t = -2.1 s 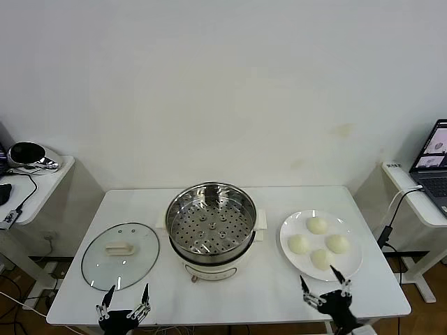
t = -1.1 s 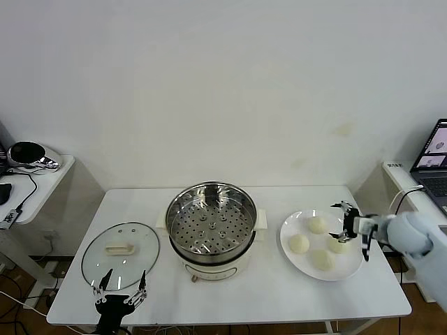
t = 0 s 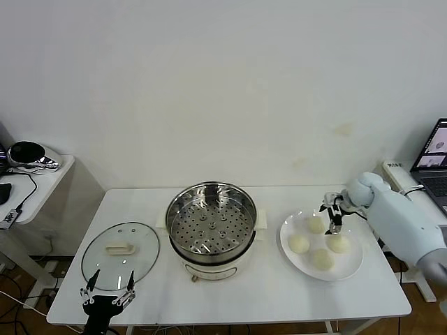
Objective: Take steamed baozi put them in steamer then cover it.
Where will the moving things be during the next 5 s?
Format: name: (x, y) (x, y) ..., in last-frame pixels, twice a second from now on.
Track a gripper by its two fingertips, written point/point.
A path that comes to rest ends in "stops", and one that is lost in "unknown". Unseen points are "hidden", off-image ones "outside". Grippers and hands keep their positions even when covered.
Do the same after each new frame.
white baozi: (317, 225) (317, 223) (318, 222) (306, 197) (267, 178) (236, 184) (219, 198) (212, 204) stops
robot's left gripper: (100, 271)/(134, 272) (100, 270)/(133, 271) (99, 270)/(133, 271) (100, 267)/(133, 268) (100, 267)/(133, 268) (97, 268)/(130, 268) (93, 267)/(127, 267) (92, 267)/(125, 266) (94, 265)/(128, 264) (100, 263)/(134, 264) (96, 263)/(131, 263)
robot's right gripper: (322, 213)/(326, 235) (319, 216)/(323, 235) (321, 216)/(324, 230) (309, 186)/(313, 201) (259, 165)/(267, 181) (214, 189)/(229, 201) (207, 199)/(223, 205) (203, 200)/(224, 205) (211, 180)/(234, 194) (288, 187)/(302, 212) (317, 214)/(327, 240)

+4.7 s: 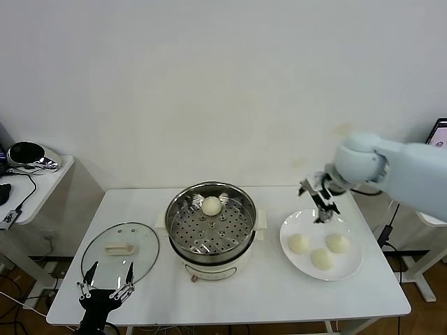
white baozi: (299, 244) (299, 244) (299, 244) (299, 244) (299, 242) (305, 224) (274, 187) (235, 200) (196, 214) (189, 219) (189, 220)
robot's right gripper: (306, 201)/(319, 227) (317, 218)/(327, 243) (306, 229)/(314, 252) (299, 232)/(306, 255) (299, 236)/(304, 252) (305, 214)/(309, 231) (269, 178)/(272, 197) (217, 188)/(219, 207) (194, 207)/(196, 225) (193, 205)/(194, 230) (237, 191)/(243, 217)

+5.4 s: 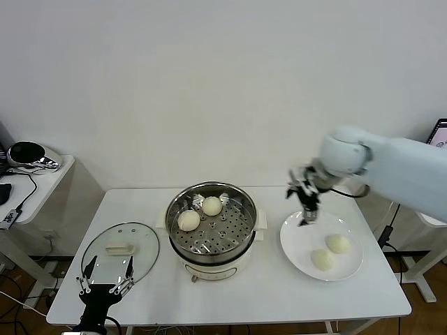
white baozi: (322, 259) (322, 259) (322, 259) (323, 259) (323, 248) (301, 212) (251, 192) (216, 215) (208, 238) stops
robot's left gripper: (96, 257)/(131, 257) (96, 261)/(131, 262) (92, 264)/(127, 264) (91, 264)/(127, 264) (93, 263)/(128, 264) (92, 260)/(127, 260) (89, 260)/(125, 260) (84, 258)/(121, 257) (83, 260)/(120, 259) (84, 260)/(121, 259) (89, 254)/(125, 254)
robot's right gripper: (295, 202)/(305, 229) (327, 234)/(338, 260) (331, 247)/(340, 272) (324, 250)/(331, 272) (325, 247)/(330, 264) (306, 197)/(311, 215) (240, 179)/(250, 196) (206, 214)/(222, 226) (201, 236)/(220, 243) (196, 228)/(222, 238) (241, 190)/(261, 210)

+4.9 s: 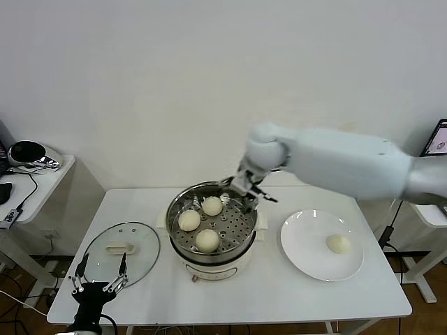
white baozi: (338, 244) (338, 244) (338, 244) (338, 244) (338, 244) (329, 223) (319, 203) (289, 203) (255, 209) (227, 214) (229, 217)
robot's right gripper: (226, 196)/(249, 214) (306, 190)/(317, 215) (342, 212)/(348, 237) (346, 228)/(350, 252) (340, 233)/(343, 254) (339, 232)/(341, 248) (325, 199)/(328, 216) (275, 176)/(277, 195) (236, 190)/(237, 208) (230, 207)/(232, 225) (233, 208)/(235, 230)

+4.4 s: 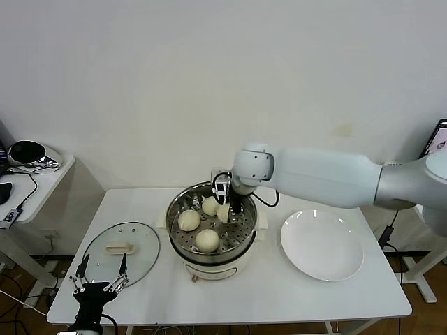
glass lid with cream handle: (120, 256) (120, 256) (120, 256) (120, 256) (120, 256) (120, 256) (120, 256) (120, 256) (121, 256) (119, 252) (107, 244)
robot's left gripper: (89, 255)/(125, 255) (89, 255)/(125, 254) (89, 254)/(125, 253) (88, 258)/(123, 256) (80, 255)/(116, 259) (80, 249)/(102, 264) (97, 245)/(105, 262) (110, 232)/(115, 249) (114, 223)/(118, 240) (116, 224)/(119, 236) (117, 230)/(118, 233)
robot's right gripper: (230, 204)/(231, 222) (233, 210)/(234, 229) (231, 198)/(232, 224) (234, 179)/(222, 204) (284, 181)/(259, 196) (374, 233)/(341, 234) (411, 260)/(375, 255) (421, 271)/(384, 264) (420, 275)/(383, 268) (415, 276)/(379, 270) (408, 274)/(373, 269)

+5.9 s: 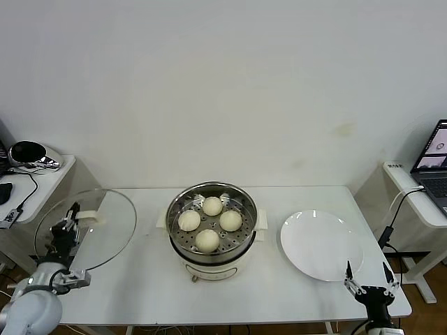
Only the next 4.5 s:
glass lid with cream handle: (85, 230) (139, 218) (184, 214) (208, 215) (211, 217) stops
robot's left gripper: (78, 205)/(79, 207) (130, 188)/(131, 190) (180, 184)/(180, 186) (204, 185)/(205, 187) (209, 188)/(209, 190) (207, 191)/(208, 193) (208, 191)/(209, 197) (186, 197)/(198, 215) (127, 244)/(159, 253) (106, 276)/(140, 276)
robot's right gripper: (388, 266)/(354, 263) (377, 262)/(344, 260) (372, 262)/(340, 260) (371, 263)/(339, 262) (371, 265)/(339, 263) (369, 265)/(337, 264) (368, 266)/(336, 265) (366, 264)/(334, 264) (349, 261)/(318, 263) (332, 268)/(303, 273)

